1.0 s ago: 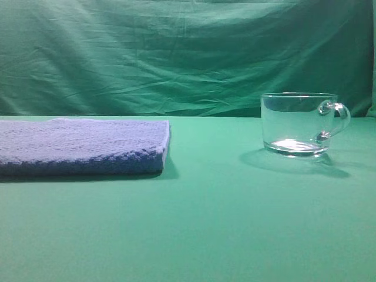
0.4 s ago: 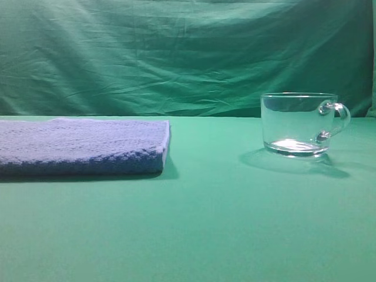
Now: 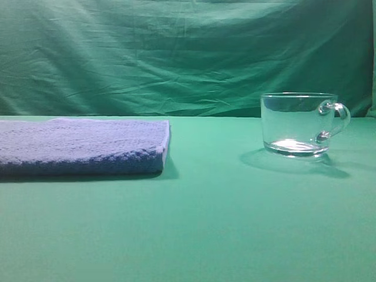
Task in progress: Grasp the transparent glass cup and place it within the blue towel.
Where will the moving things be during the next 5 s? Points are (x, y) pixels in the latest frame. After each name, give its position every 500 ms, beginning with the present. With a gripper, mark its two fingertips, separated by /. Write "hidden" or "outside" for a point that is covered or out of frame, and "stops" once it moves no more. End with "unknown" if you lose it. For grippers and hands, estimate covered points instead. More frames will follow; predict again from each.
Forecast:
transparent glass cup: (301, 123) (301, 123) (301, 123) (301, 123) (301, 123) (301, 123) (301, 123) (278, 122) (188, 46) (97, 74) (57, 106)
black robot gripper: outside outside outside outside outside (325, 55)/(371, 57) (300, 123)/(349, 118) (306, 129)/(322, 127) (209, 35)/(221, 35) (115, 66)/(127, 66) (63, 89)/(98, 87)

